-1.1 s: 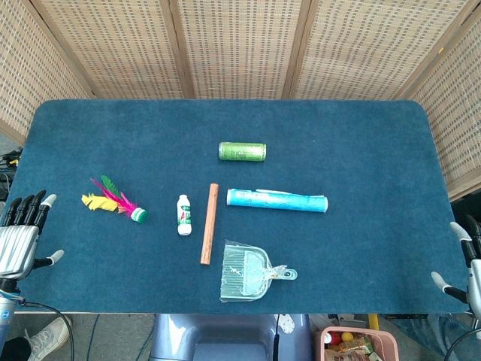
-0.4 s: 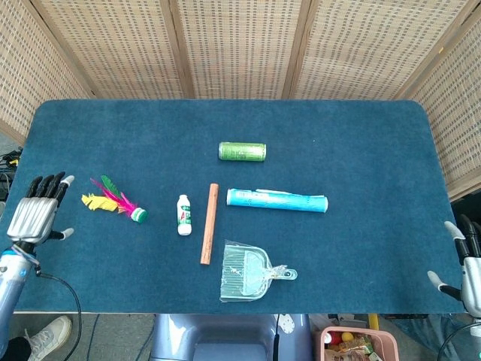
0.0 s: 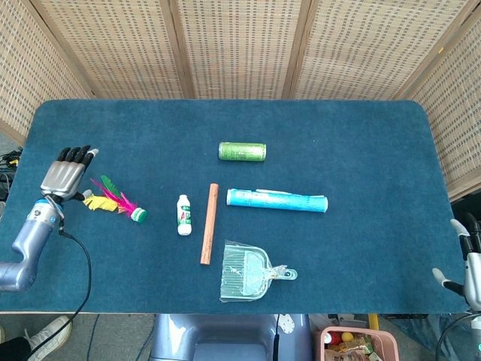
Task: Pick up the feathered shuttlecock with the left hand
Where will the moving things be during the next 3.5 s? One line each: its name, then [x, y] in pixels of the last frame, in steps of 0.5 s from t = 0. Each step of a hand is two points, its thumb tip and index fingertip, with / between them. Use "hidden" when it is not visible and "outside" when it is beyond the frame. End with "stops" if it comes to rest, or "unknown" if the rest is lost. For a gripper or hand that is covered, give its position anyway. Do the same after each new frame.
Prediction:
feathered shuttlecock: [116, 201] [116, 201] [116, 201] [116, 200] [112, 193] [114, 185] [124, 192] [128, 189]
left robot hand: [89, 192]/[97, 150] [98, 190]/[101, 180] [98, 188]/[102, 179] [98, 187]/[100, 183] [93, 181]/[95, 177] [98, 178]/[102, 173] [120, 188]/[124, 183] [135, 191]/[139, 187]

